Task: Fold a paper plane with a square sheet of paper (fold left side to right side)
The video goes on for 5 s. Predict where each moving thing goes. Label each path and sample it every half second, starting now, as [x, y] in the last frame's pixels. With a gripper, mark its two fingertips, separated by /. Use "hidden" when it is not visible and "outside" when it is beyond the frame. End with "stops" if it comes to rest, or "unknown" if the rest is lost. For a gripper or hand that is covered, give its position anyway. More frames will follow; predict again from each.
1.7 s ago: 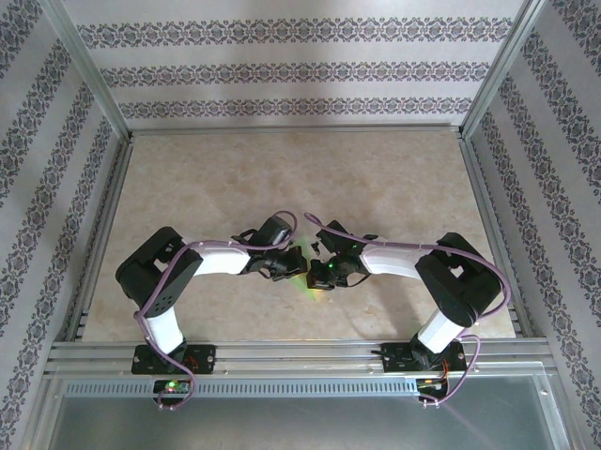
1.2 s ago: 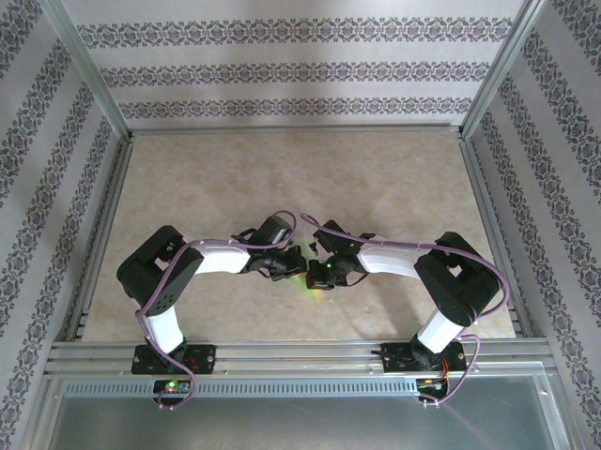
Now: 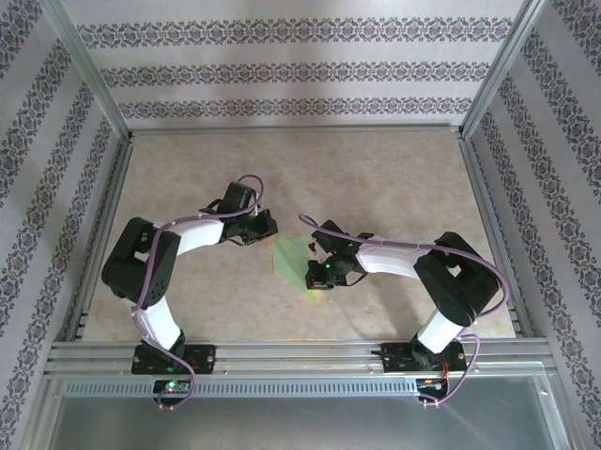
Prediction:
robot's left gripper: [276, 231]/[277, 231] [298, 250]/[298, 250] [298, 257]/[299, 257] [298, 257]/[299, 257] [299, 257]/[299, 257] [299, 257]/[299, 257] [299, 258]/[299, 258] [299, 258]/[299, 258] [300, 259]/[300, 259] [300, 259]/[300, 259] [299, 254]/[302, 253]
robot's right gripper: [310, 288]/[311, 288] [310, 288]/[311, 288] [310, 288]/[311, 288] [306, 278]/[307, 278] [299, 270]/[299, 270] [298, 271]/[298, 271] [299, 275]/[300, 275] [304, 282]/[305, 282] [312, 288]/[312, 288] [324, 295]/[324, 295] [333, 283]/[342, 285]

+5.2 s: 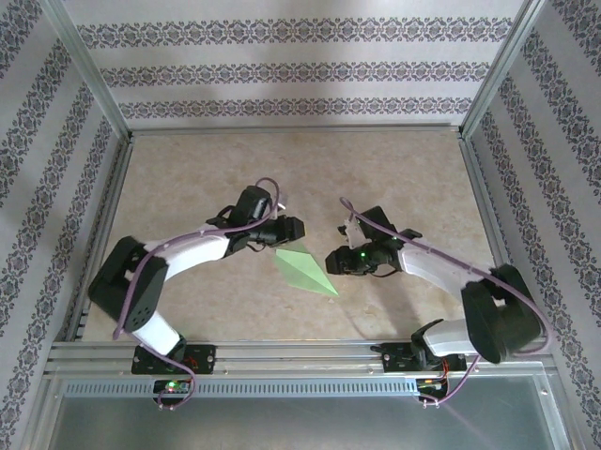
green folded paper: [303, 271] [303, 271] [302, 264] [309, 201] [301, 192] [298, 190] [300, 188] [301, 186] [306, 185] [308, 188] [308, 192]
robot's left gripper: [298, 235]/[306, 233] [271, 235]/[281, 231] [264, 224]/[276, 219] [270, 189]/[277, 187] [290, 188]/[293, 186] [294, 187]/[295, 187] [294, 187]/[295, 187] [294, 185]/[294, 185] [299, 184]/[299, 184] [301, 184]/[301, 184] [269, 188]/[276, 186]
robot's right gripper: [326, 270]/[336, 270] [315, 271]/[321, 271] [315, 258]/[315, 258] [323, 202]/[323, 202] [314, 199]/[314, 199] [309, 201]/[310, 201] [309, 201]/[310, 201] [327, 202]/[339, 200] [308, 209]/[317, 209] [311, 199]/[314, 199] [318, 204]/[319, 204]

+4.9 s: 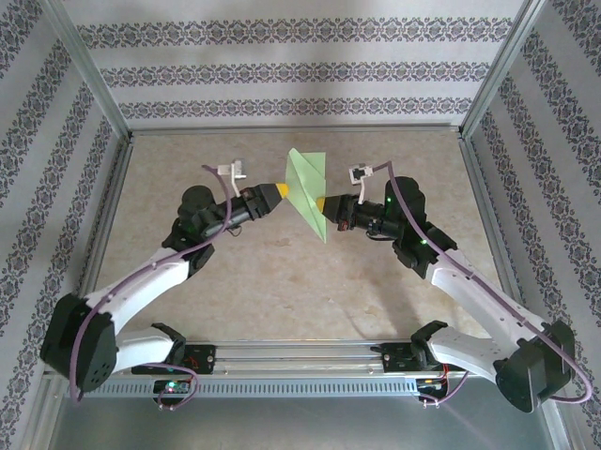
green folded paper: [308, 190] [308, 199] [319, 237] [318, 243] stops
robot's left gripper: [283, 188]/[288, 187] [221, 198]/[233, 195] [188, 214]/[202, 207] [194, 216]/[209, 210] [199, 216]/[213, 210] [201, 214]/[218, 207] [207, 214]/[226, 206] [232, 223]/[250, 215] [270, 241]/[285, 233] [302, 239]/[317, 232] [313, 240]/[328, 233]
robot's right gripper: [317, 202]/[317, 202] [321, 209]/[322, 209] [328, 234]/[328, 234] [316, 251]/[318, 246] [308, 263]/[317, 247] [290, 262]/[314, 238] [303, 233]/[334, 227] [344, 218]/[369, 228] [368, 215]/[391, 231] [373, 213]/[397, 230] [369, 215]/[391, 232]

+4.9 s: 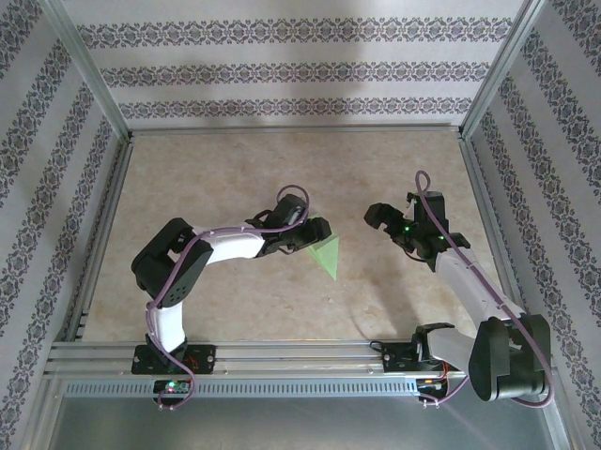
green folded paper: [319, 243] [318, 242] [318, 241] [318, 241] [319, 242] [313, 246] [311, 245] [310, 246] [313, 250] [315, 254] [316, 255]
robot's left gripper: [313, 239]/[328, 232] [312, 240]/[328, 234] [308, 239]/[323, 233] [298, 232]/[314, 225] [305, 238]/[311, 235] [303, 235]/[303, 235] [303, 239]/[303, 239] [298, 239]/[298, 239] [277, 241]/[288, 240] [293, 261]/[306, 270] [306, 273]/[319, 285]
robot's right gripper: [369, 215]/[392, 232] [365, 216]/[387, 233] [363, 218]/[384, 234] [362, 219]/[384, 236] [362, 219]/[384, 236] [348, 223]/[365, 234] [316, 233]/[327, 237] [316, 227]/[320, 229] [317, 236]/[318, 236] [325, 240]/[325, 240] [325, 239]/[326, 240]

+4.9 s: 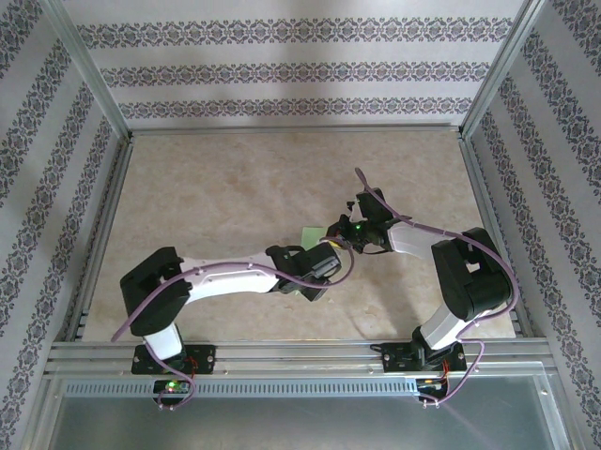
green folded paper: [316, 255] [317, 255] [318, 254] [321, 251] [324, 247] [326, 247] [329, 246] stops
robot's left gripper: [307, 273]/[320, 285] [304, 274]/[311, 282] [307, 277]/[307, 277] [307, 279]/[307, 279] [318, 267]/[318, 268] [325, 266]/[325, 266] [327, 262]/[328, 262] [328, 261]/[328, 261] [328, 262]/[329, 262] [327, 263]/[329, 262] [317, 255]/[323, 251]
robot's right gripper: [325, 239]/[326, 239] [325, 240]/[326, 240] [326, 240]/[328, 241] [360, 220]/[372, 228] [356, 242]/[366, 248] [340, 242]/[349, 247] [334, 239]/[342, 245] [333, 239]/[341, 244] stops

